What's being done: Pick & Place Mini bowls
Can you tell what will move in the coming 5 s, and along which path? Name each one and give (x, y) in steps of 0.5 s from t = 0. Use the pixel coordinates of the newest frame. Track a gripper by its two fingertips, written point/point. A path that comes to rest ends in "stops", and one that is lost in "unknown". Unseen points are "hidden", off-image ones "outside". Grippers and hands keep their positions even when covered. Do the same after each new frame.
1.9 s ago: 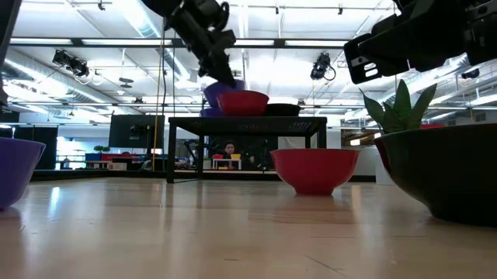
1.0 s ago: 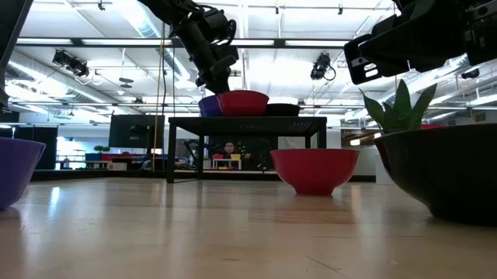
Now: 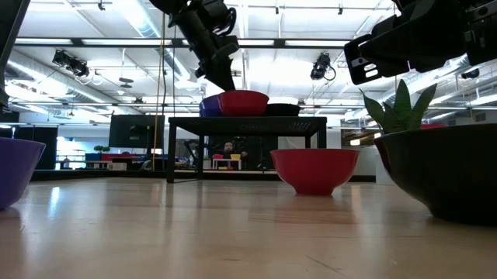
robot's left gripper: (231, 92)/(234, 91) (234, 95)/(234, 94) (222, 69)/(222, 68) (190, 74)/(190, 74) (172, 57)/(172, 57) (177, 70)/(177, 70) (182, 81)/(181, 80) stops
robot's right gripper: (374, 48)/(365, 52) (374, 48)/(365, 52) (380, 65)/(372, 69) (383, 81)/(374, 85) (371, 25)/(363, 32) (470, 39)/(449, 49) outside outside outside outside outside

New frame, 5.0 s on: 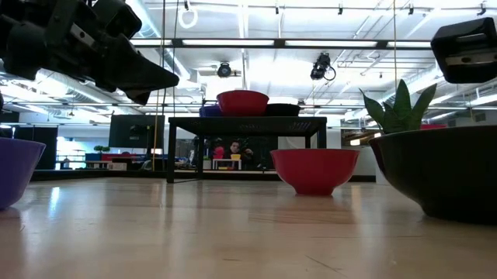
black mini bowl: (469, 174) (426, 126) (289, 18) (268, 56) (277, 91) (280, 100) stops
robot's right gripper: outside outside (301, 10)/(301, 9) (268, 53)/(267, 53) (278, 83)/(278, 83) (282, 96)/(282, 96) stops

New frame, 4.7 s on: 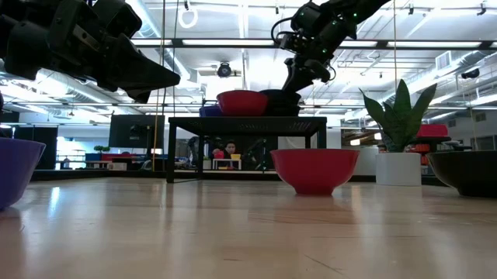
robot's right gripper: (281, 96)/(281, 96) (282, 97)/(282, 96) (283, 98)/(283, 98) (280, 105)/(280, 105) (281, 103)/(280, 103) (281, 100)/(279, 99) (281, 84)/(279, 83) (278, 92)/(278, 92) stops

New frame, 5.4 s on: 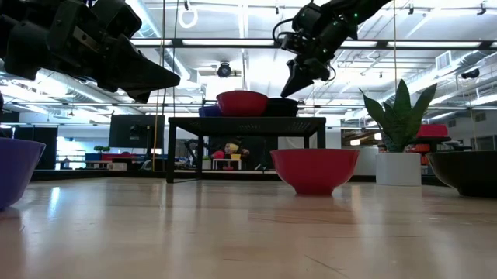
red mini bowl: (315, 170) (315, 170) (315, 170) (315, 170) (315, 170) (315, 170) (296, 136) (273, 93) (249, 50) (246, 63) (243, 76)
robot's left gripper: (179, 81)/(179, 80) (179, 81)/(179, 80) (179, 78)/(178, 77) (227, 55)/(227, 54) (293, 122)/(289, 123) (307, 150)/(301, 158) (298, 156)/(298, 157) (272, 93)/(272, 93) (244, 39)/(243, 40) (241, 61)/(241, 61) (241, 69)/(241, 69)
robot's right gripper: (282, 96)/(282, 96) (276, 77)/(276, 77) (304, 48)/(304, 48) (375, 60)/(374, 60) (366, 95)/(365, 95) (369, 101)/(368, 101) (369, 101)/(368, 101) (370, 105)/(369, 105) (369, 101)/(368, 101) (370, 104)/(369, 104) (371, 105)/(370, 105)

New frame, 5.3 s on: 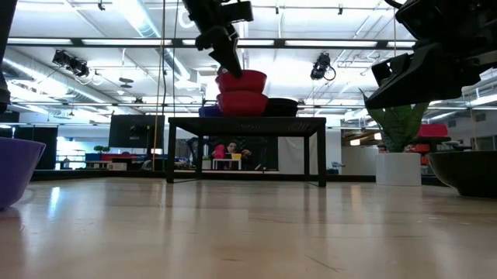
red mini bowl: (241, 84) (241, 90) (241, 95) stops
robot's left gripper: (241, 76)/(241, 77) (243, 82)/(243, 82) (241, 87)/(240, 87) (241, 87)/(240, 87) (243, 84)/(241, 86) (241, 84)/(241, 84) (258, 72)/(258, 72) (271, 86)/(271, 86) (268, 88)/(268, 88) (267, 68)/(267, 68) (181, 34)/(180, 34)

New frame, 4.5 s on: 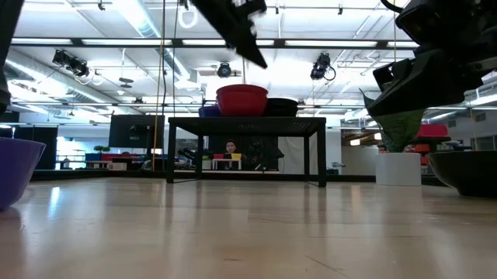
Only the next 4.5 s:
purple mini bowl: (5, 173) (5, 173) (5, 173) (5, 173) (5, 173) (6, 173) (19, 174) (117, 102) (215, 35) (230, 56)
robot's left gripper: (267, 68)/(267, 68) (181, 34)/(180, 34) outside outside outside outside outside (42, 70)/(42, 70) (209, 31)/(209, 31) (223, 60)/(223, 60)
robot's right gripper: (373, 111)/(372, 112) (373, 111)/(372, 111) (345, 96)/(345, 96) (329, 89)/(328, 89) (331, 95)/(330, 95) (331, 96)/(331, 96) (331, 96)/(331, 96) (333, 101)/(332, 101) (342, 121)/(342, 121) (353, 118)/(352, 118)

